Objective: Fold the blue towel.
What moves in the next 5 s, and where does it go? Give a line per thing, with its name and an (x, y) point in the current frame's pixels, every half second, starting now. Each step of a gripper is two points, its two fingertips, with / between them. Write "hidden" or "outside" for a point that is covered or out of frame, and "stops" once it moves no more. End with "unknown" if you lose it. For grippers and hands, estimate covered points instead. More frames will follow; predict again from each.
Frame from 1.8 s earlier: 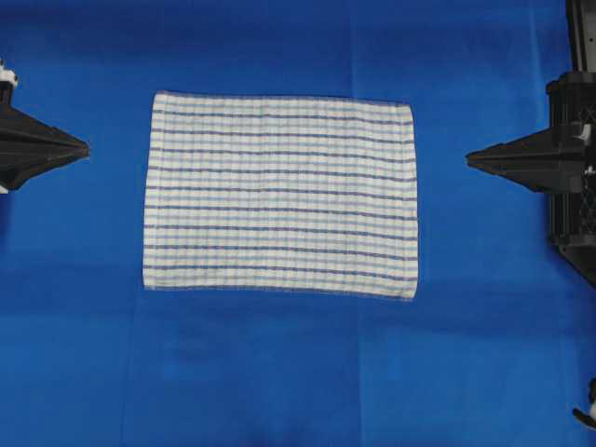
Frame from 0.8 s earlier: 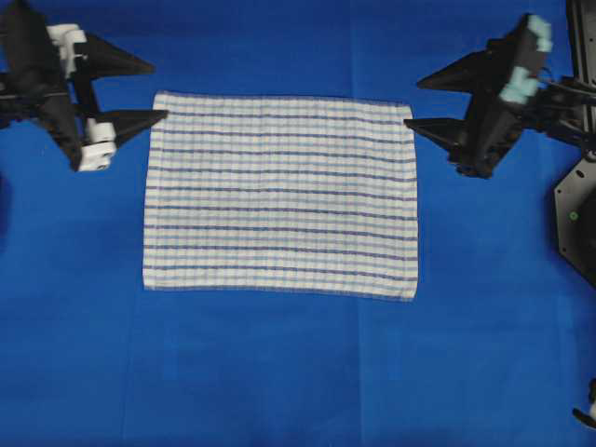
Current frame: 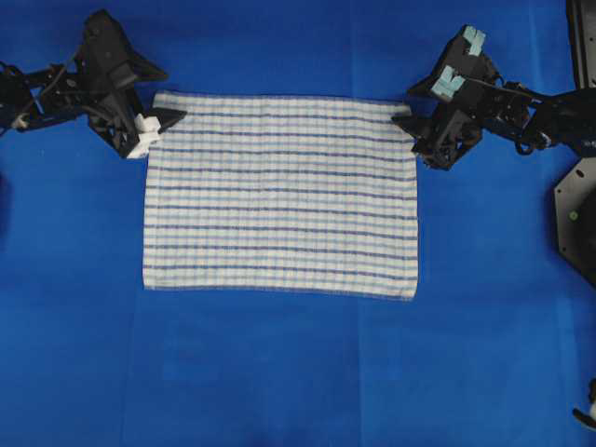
blue-striped white towel: (280, 195) (280, 195) (281, 198) (281, 205) (281, 230) (280, 242) stops
robot's left gripper: (165, 75)/(186, 118) (175, 102)/(177, 106) (175, 97)/(177, 101) (172, 118)/(174, 123) (150, 185)/(150, 191) (155, 233)/(155, 239) (160, 243)/(158, 253) (161, 222)/(153, 272) (177, 170)/(180, 217) (184, 182)/(187, 224) (191, 203)/(191, 209)
robot's right gripper: (393, 124)/(417, 93) (401, 116)/(404, 112) (400, 115)/(402, 110) (399, 131)/(402, 126) (418, 195)/(419, 190) (417, 235)/(418, 230) (402, 263)/(404, 254) (398, 290)/(404, 236) (387, 214)/(403, 166) (381, 217)/(395, 181) (386, 208)/(387, 204)

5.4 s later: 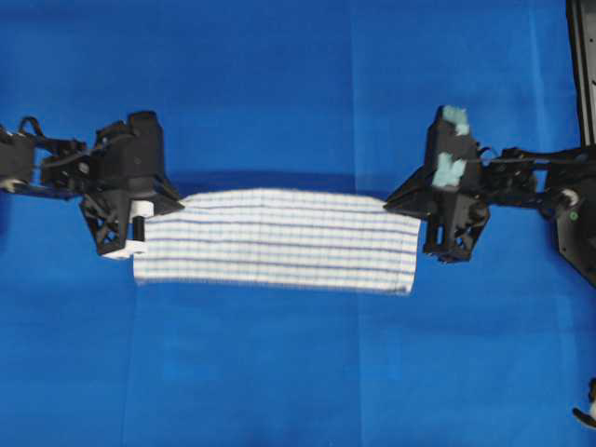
blue-striped white towel: (278, 238) (285, 230) (305, 211) (334, 198) (352, 191) (329, 199) (308, 201) (293, 207) (281, 212) stops
robot's left gripper: (181, 202)/(182, 208) (193, 222)/(193, 228) (264, 261)/(264, 267) (345, 277)/(346, 283) (381, 270)/(382, 276) (321, 270)/(323, 275) (291, 282)/(293, 286) (259, 298)/(274, 323) (223, 287)/(246, 327) (206, 206)/(222, 252) (223, 99)/(241, 153)
robot's right gripper: (390, 208)/(391, 204) (391, 207)/(391, 203) (356, 127)/(358, 124) (343, 66)/(345, 62) (335, 55)/(337, 51) (299, 56)/(301, 53) (281, 61)/(283, 57) (262, 71)/(287, 23) (270, 78)/(294, 30) (308, 81)/(333, 31) (329, 95)/(354, 45)

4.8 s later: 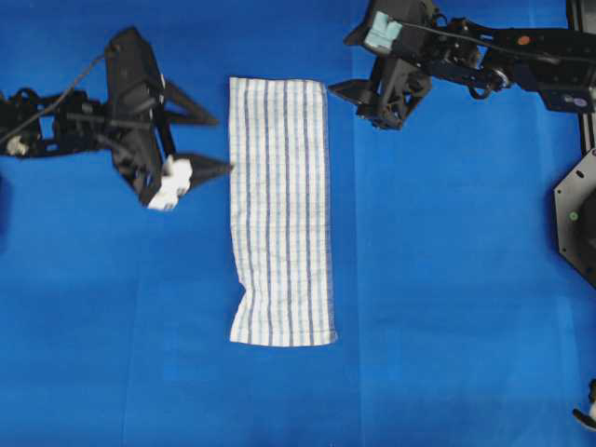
blue-striped white towel: (281, 212) (281, 212) (281, 212) (281, 210) (279, 205) (278, 200) (277, 207) (278, 229) (278, 252) (278, 257) (279, 258)
robot's left gripper: (216, 120)/(234, 173) (226, 79)/(246, 133) (222, 37)/(251, 82) (231, 64)/(258, 106) (248, 89)/(251, 94) (250, 84)/(253, 89) (254, 68)/(256, 74) (251, 117)/(253, 123) (245, 223)/(245, 230) (243, 272)/(243, 278) (248, 265)/(246, 294)
robot's right gripper: (328, 89)/(353, 39) (324, 95)/(349, 45) (307, 95)/(331, 50) (306, 105)/(331, 63) (313, 101)/(316, 95) (313, 98)/(316, 92) (320, 74)/(324, 69) (332, 123)/(335, 116) (331, 224)/(332, 216) (325, 271)/(325, 264) (323, 282)/(325, 265)

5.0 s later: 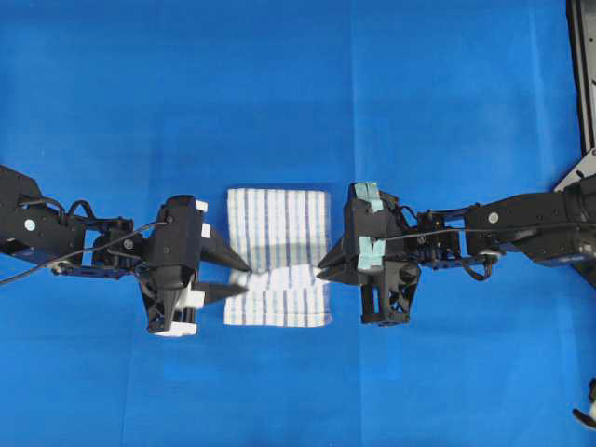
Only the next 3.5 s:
robot's left gripper: (248, 266)/(246, 292) (230, 246)/(226, 302) (193, 219)/(183, 282) (109, 182)/(93, 250) (69, 170)/(55, 235) (66, 176)/(51, 239) stops
robot's right gripper: (323, 281)/(325, 266) (322, 309)/(325, 250) (354, 277)/(352, 212) (455, 248)/(446, 178) (492, 239)/(485, 174) (486, 238)/(480, 175) stops

